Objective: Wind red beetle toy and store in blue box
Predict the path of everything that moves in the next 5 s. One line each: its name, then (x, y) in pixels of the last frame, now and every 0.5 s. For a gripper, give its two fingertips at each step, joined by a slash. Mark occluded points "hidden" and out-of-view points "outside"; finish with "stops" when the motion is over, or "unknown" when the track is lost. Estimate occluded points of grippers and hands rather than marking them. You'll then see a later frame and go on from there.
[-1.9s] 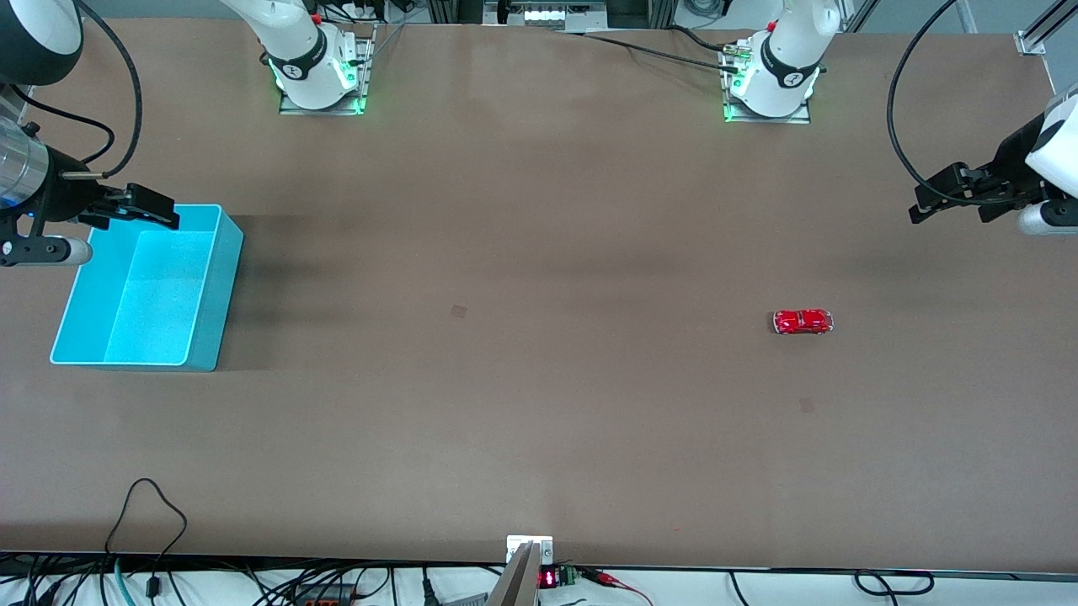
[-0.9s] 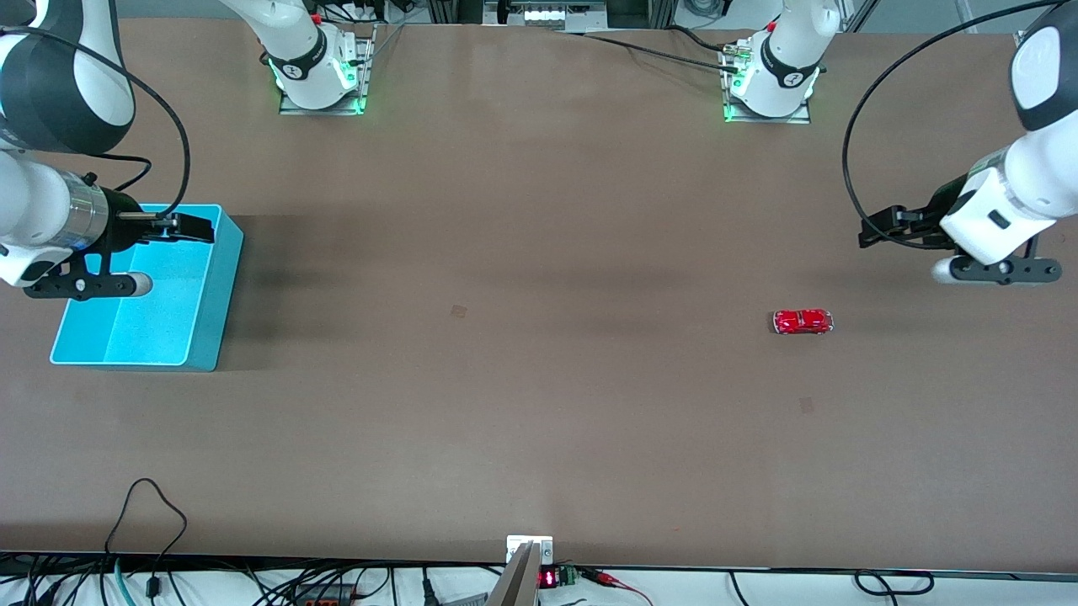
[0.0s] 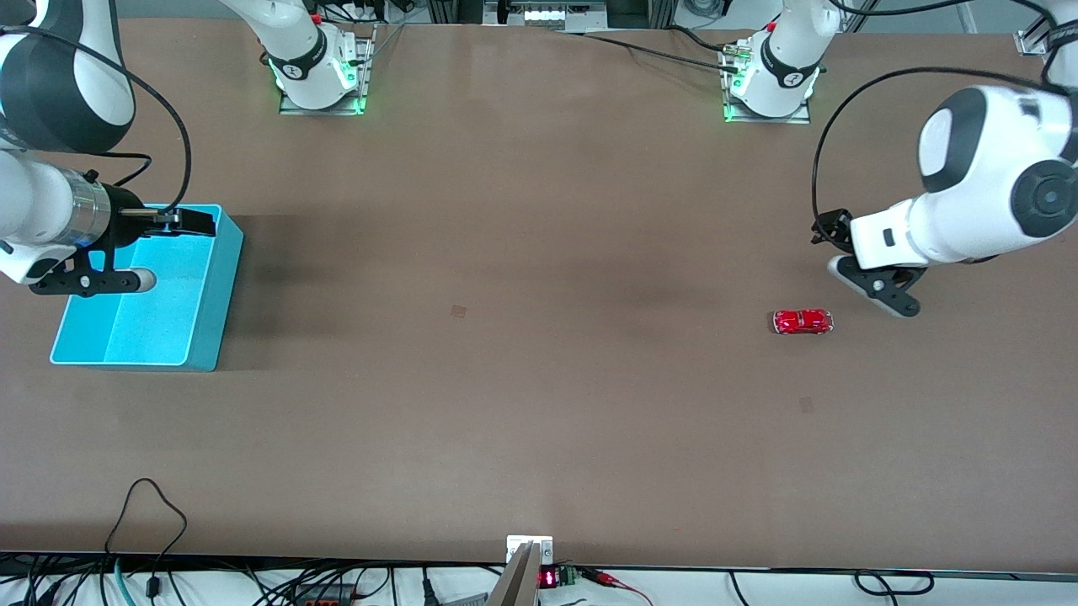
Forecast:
robot's left gripper: (817, 240)/(861, 270) (802, 254)/(830, 294) (805, 279)/(824, 321) (813, 298)/(828, 340) (813, 299)/(823, 342) (814, 297)/(823, 339) (812, 298)/(820, 338) (808, 301)/(816, 340) (806, 304)/(812, 335) stops

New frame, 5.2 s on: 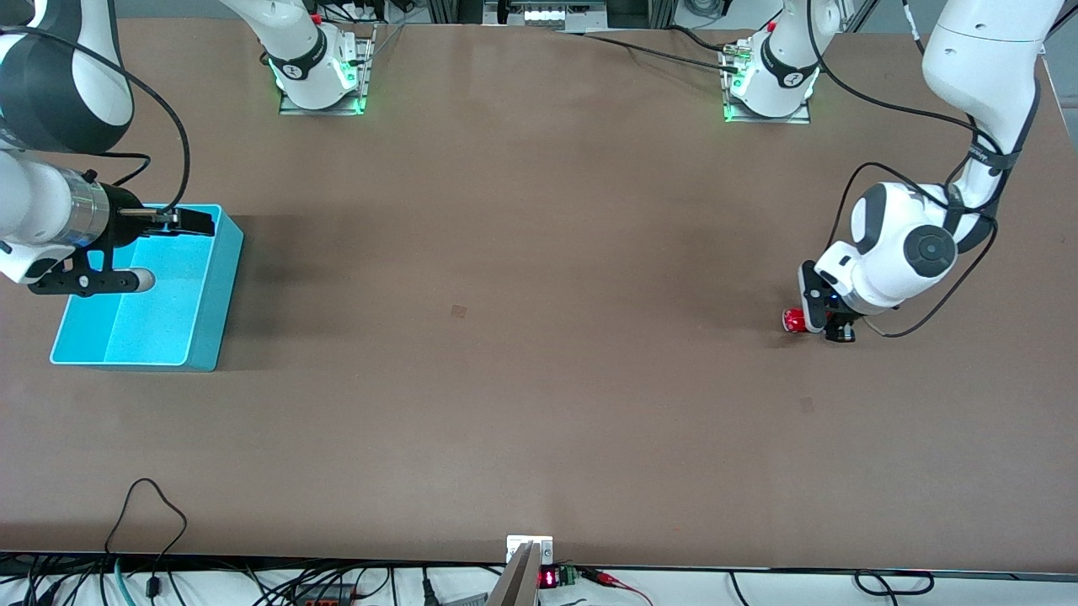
red beetle toy car: (810, 320) (835, 317) (792, 317) (748, 318) (687, 319) (545, 324) (427, 327) (366, 327) (347, 328) stops
robot's left gripper: (815, 309)/(819, 329) (840, 306)/(844, 326) (858, 301)/(863, 321) (868, 279)/(874, 325) (866, 275)/(871, 323) (813, 284)/(838, 331) (817, 314)/(870, 345) (899, 316)/(967, 326) (925, 266)/(993, 261) (926, 252)/(996, 253) (925, 252)/(994, 252)
robot's right gripper: (150, 230)/(209, 229) (150, 230)/(209, 229) (150, 230)/(209, 229) (150, 230)/(209, 229) (150, 230)/(209, 229) (150, 230)/(209, 229) (151, 238)/(207, 223) (159, 256)/(198, 220) (186, 261)/(219, 220) (251, 289)/(273, 246) (300, 329)/(316, 286)

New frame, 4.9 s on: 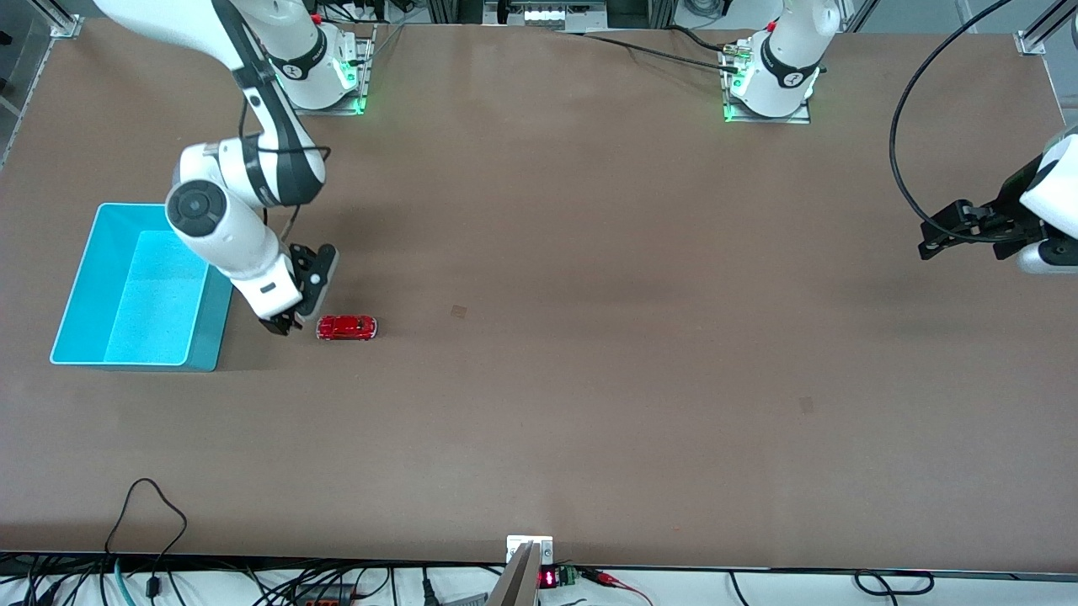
red beetle toy car: (347, 328) (347, 328) (347, 328) (347, 328) (342, 333) (299, 333) (238, 317) (188, 292) (174, 277) (171, 266) (172, 259)
robot's right gripper: (298, 324)/(314, 281) (318, 350)/(332, 307) (337, 347)/(348, 305) (343, 342)/(351, 314) (343, 343)/(350, 323) (288, 345)/(300, 324) (206, 329)/(226, 313) (174, 298)/(195, 287) (145, 262)/(168, 258) (158, 261)/(179, 260) (162, 260)/(182, 260)

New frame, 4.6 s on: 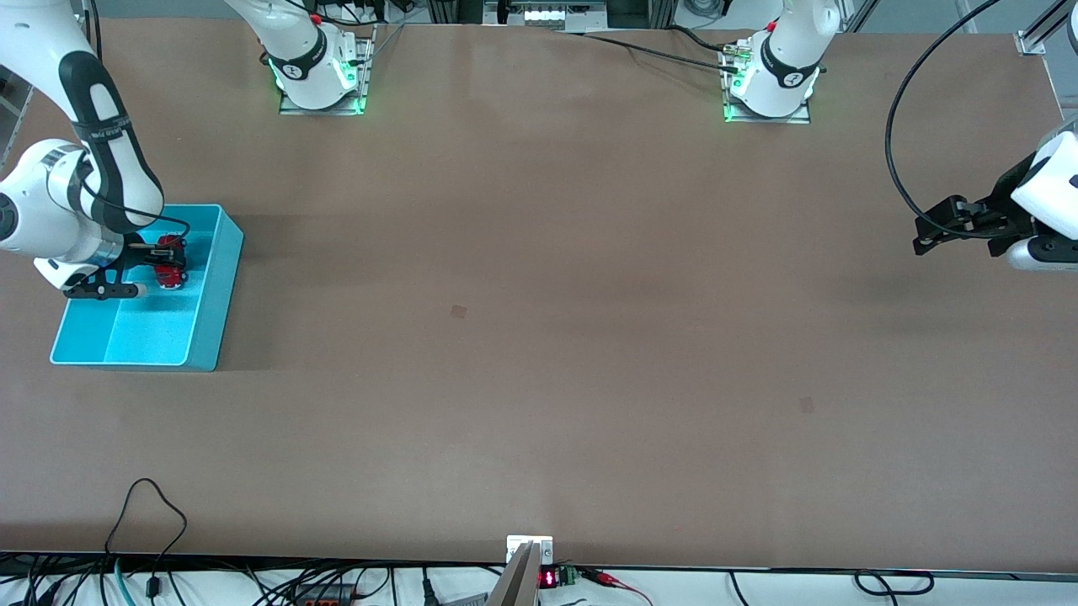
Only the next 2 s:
robot's right gripper: (161, 261)/(181, 261) (159, 259)/(184, 259) (112, 269)/(159, 268) (59, 251)/(117, 243) (29, 196)/(97, 188)

